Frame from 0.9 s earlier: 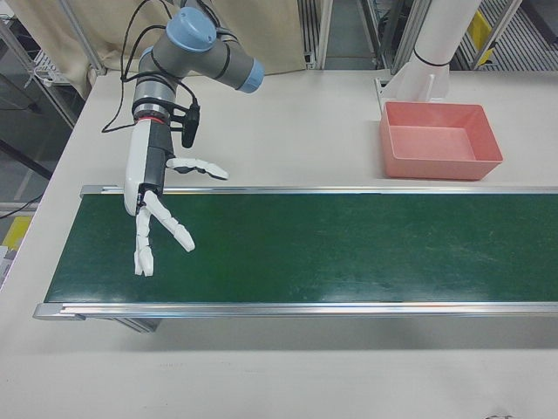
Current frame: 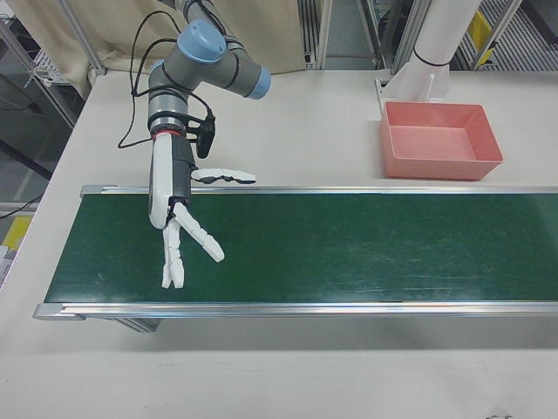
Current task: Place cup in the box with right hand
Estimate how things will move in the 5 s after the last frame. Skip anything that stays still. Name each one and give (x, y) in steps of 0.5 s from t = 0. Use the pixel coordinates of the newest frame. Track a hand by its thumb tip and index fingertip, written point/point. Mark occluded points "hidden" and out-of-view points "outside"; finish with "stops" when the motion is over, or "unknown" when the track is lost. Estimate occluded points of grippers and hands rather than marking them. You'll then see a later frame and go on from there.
blue plastic cup: hidden hidden hidden hidden (556, 240) (539, 237) (505, 232) (461, 229) (410, 229) (369, 225) (332, 220)
white five-fingered robot hand: (255, 180)/(221, 258) (256, 179)/(229, 254) (255, 190)/(231, 256) (253, 202)/(234, 258) (268, 209)/(250, 268) (284, 209)/(269, 271) (300, 203)/(288, 268) (309, 202)/(300, 266) (315, 204)/(307, 265) (318, 203)/(312, 259) (319, 201)/(315, 251)

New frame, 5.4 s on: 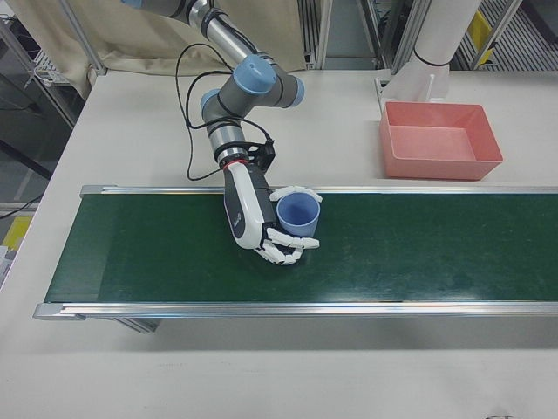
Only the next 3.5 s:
blue plastic cup: (298, 216) (351, 167) (404, 119) (444, 85) (420, 126) (409, 146) stops
white five-fingered robot hand: (321, 200)/(318, 244) (364, 151)/(372, 193) (408, 102)/(426, 142) (445, 61)/(471, 100) (447, 69)/(470, 108) (451, 73)/(473, 109) (431, 90)/(447, 129) (406, 110)/(414, 155)

